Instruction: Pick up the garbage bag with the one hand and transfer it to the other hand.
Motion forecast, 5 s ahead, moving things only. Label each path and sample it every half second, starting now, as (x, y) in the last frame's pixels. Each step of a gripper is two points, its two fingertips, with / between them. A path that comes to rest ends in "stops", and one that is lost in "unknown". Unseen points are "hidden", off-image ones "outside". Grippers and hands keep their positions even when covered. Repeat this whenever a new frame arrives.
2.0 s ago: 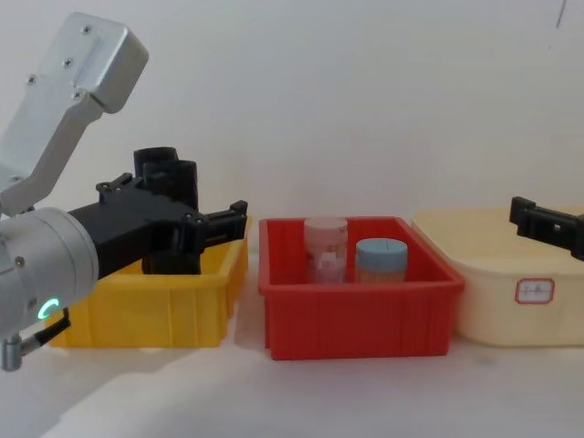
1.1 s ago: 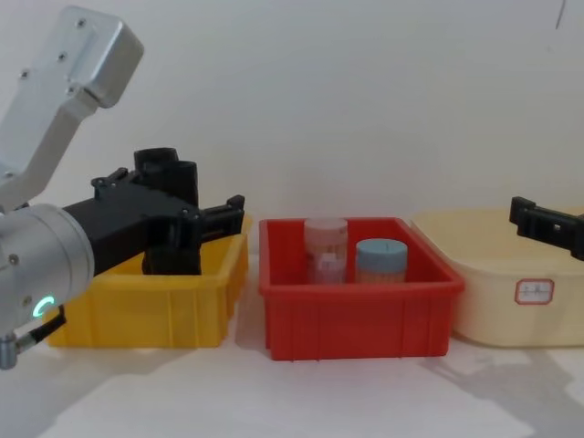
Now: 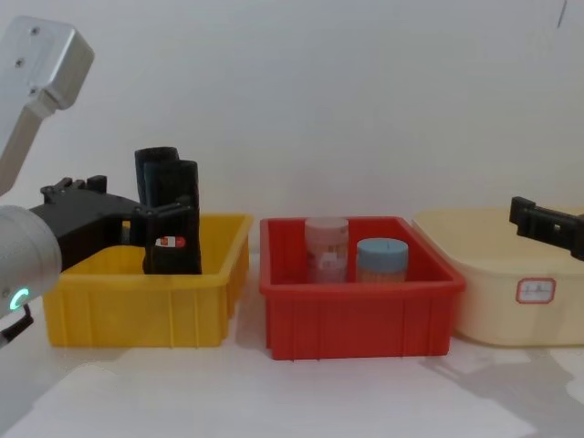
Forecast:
black garbage bag roll: (172, 244) (176, 242) (180, 241) (183, 240) (196, 184) (247, 129) (333, 103) (431, 110) (503, 134) (517, 143) (520, 144)
left gripper: (186, 214)/(99, 189) (196, 210)/(121, 189) (205, 206)/(144, 188) (214, 202)/(166, 188) (224, 145)/(177, 134) (276, 90)/(229, 82) (367, 60)/(321, 55) (469, 60)/(424, 56) (544, 77)/(502, 72) (556, 84)/(515, 80) (560, 86)/(519, 81)
right gripper: (516, 212)/(582, 194) (516, 212)/(582, 194) (516, 212)/(582, 194) (516, 212)/(582, 194) (516, 212)/(582, 194) (516, 212)/(582, 194) (516, 212)/(582, 194) (516, 212)/(582, 194) (516, 212)/(582, 195) (514, 213)/(582, 195) (501, 213)/(574, 193)

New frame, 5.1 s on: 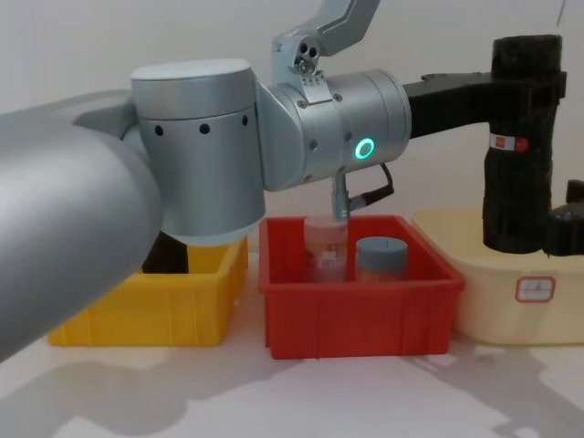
black garbage bag roll: (521, 144) (522, 144) (523, 144) (525, 134) (548, 123) (582, 131) hidden hidden hidden hidden hidden
left gripper: (560, 86)/(519, 81) (562, 86)/(520, 81) (562, 86)/(520, 81) (571, 88)/(512, 81) (582, 91)/(493, 80) (582, 91)/(492, 80) (570, 91)/(479, 80) (506, 97)/(416, 84) (420, 109)/(334, 92) (340, 124)/(252, 101) (288, 137)/(197, 108)
right gripper: (498, 213)/(572, 193) (479, 207)/(550, 190) (473, 197)/(535, 183) (474, 184)/(525, 175) (498, 172)/(547, 165) (553, 177)/(582, 170) outside outside (527, 89)/(572, 75) (450, 105)/(524, 87) (401, 160)/(471, 142)

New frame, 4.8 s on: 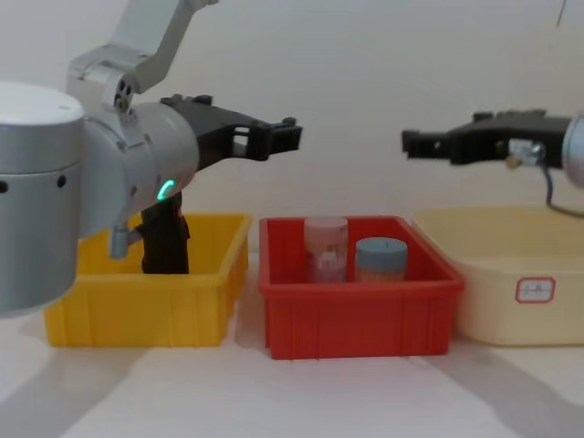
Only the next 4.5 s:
toothpick jar with blue lid: (381, 282) (381, 282) (381, 282) (381, 282) (381, 282) (381, 282) (377, 278) (393, 226) (454, 139) (513, 151)
left gripper: (296, 135)/(205, 108) (277, 139)/(185, 109) (258, 143)/(165, 110) (249, 144)/(156, 110) stops
right gripper: (407, 143)/(478, 125) (392, 186)/(460, 166) (377, 229)/(442, 208) (365, 251)/(428, 230) (360, 256)/(420, 237) (354, 256)/(409, 238) (357, 252)/(401, 238) (375, 195)/(417, 185) (437, 109)/(481, 100) (496, 122)/(540, 113)

